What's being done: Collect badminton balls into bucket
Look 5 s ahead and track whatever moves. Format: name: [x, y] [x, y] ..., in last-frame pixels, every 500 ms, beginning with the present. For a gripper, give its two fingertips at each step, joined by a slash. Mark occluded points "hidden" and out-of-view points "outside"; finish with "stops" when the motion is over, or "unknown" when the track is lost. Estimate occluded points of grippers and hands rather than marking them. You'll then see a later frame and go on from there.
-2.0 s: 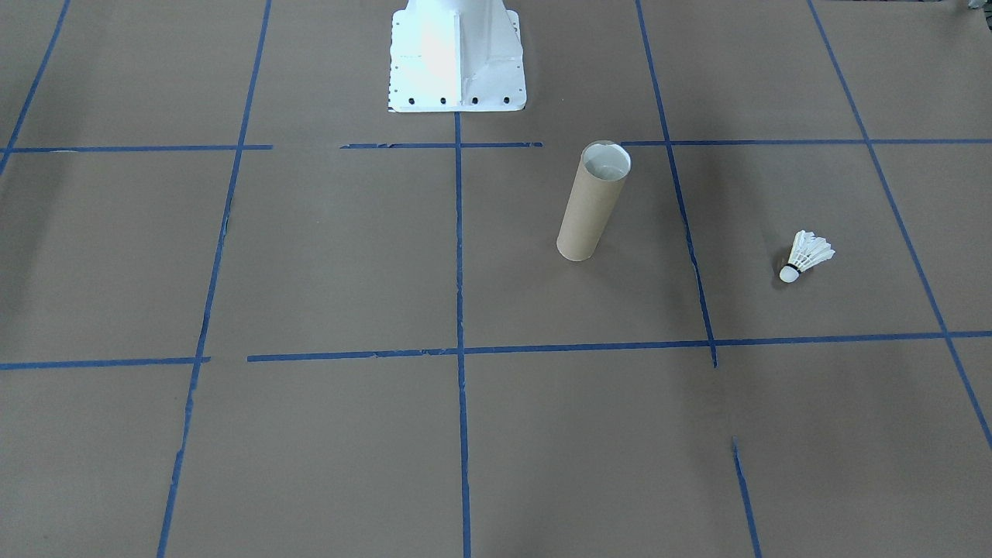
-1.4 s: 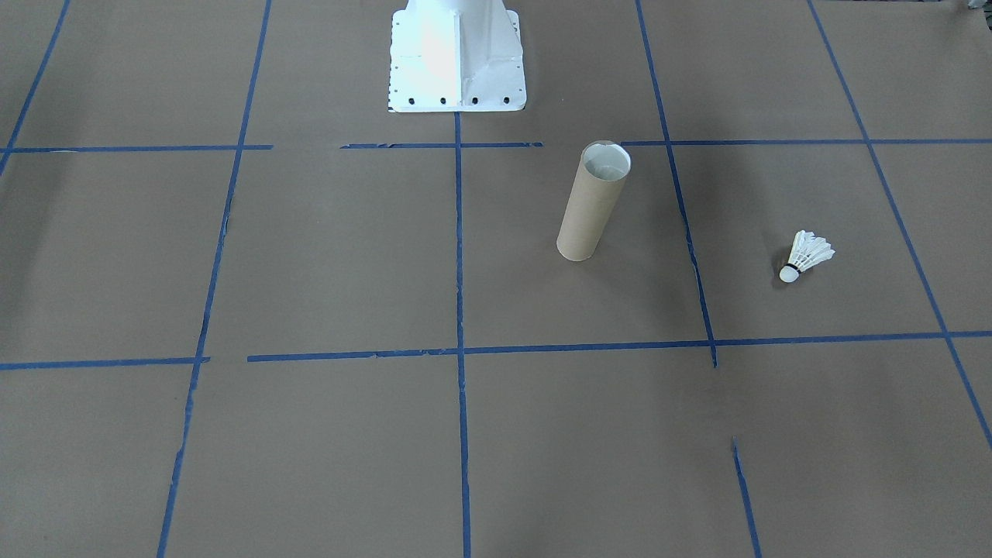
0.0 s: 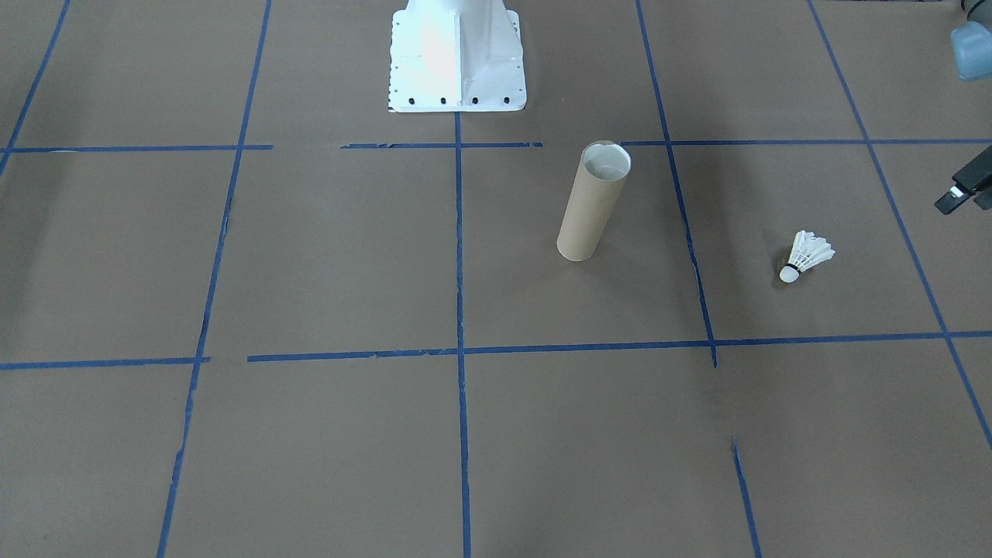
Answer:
white feather shuttlecock: [806, 254] [806, 254] [806, 254] [806, 254] [806, 254] [806, 254] [802, 250] [798, 246] [787, 235] [773, 220] [781, 200]
black two-finger gripper: [938, 206]/[944, 211] [900, 207]/[906, 212] [863, 208]/[869, 213] [831, 214]/[837, 218] [816, 229]/[822, 234] [802, 243]/[809, 248] [798, 240]/[804, 244] [794, 237]/[800, 240] [783, 224]/[789, 228] [768, 207]/[775, 212] [773, 183]/[780, 187]

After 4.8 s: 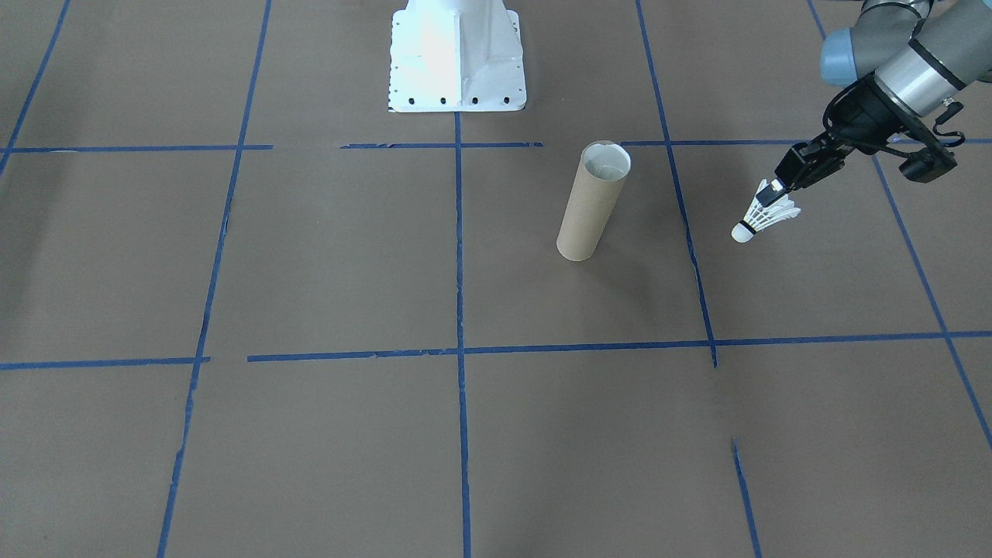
white feather shuttlecock: [766, 212] [797, 187] [770, 152] [736, 123] [695, 115] [658, 107] [632, 107] [630, 123] [626, 137] [617, 148] [609, 158]
black two-finger gripper: [761, 198]/[767, 203] [785, 166]/[793, 170] [753, 129]/[761, 134] [713, 100]/[722, 105] [670, 94]/[678, 98] [633, 93]/[642, 92] [606, 96]/[616, 94] [606, 113]/[615, 114] [604, 124]/[613, 126] [599, 126]/[611, 127] [594, 127]/[608, 128]

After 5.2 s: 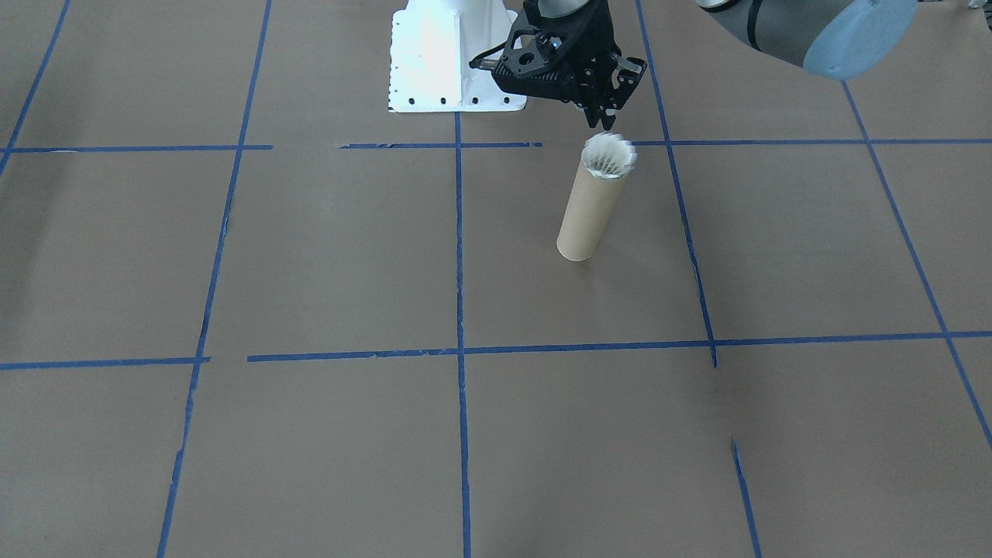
black two-finger gripper: [592, 127]/[608, 129] [585, 120]/[635, 127] [616, 135]/[692, 146] [714, 186]/[799, 203] [812, 238]/[906, 259] outside outside outside outside outside outside

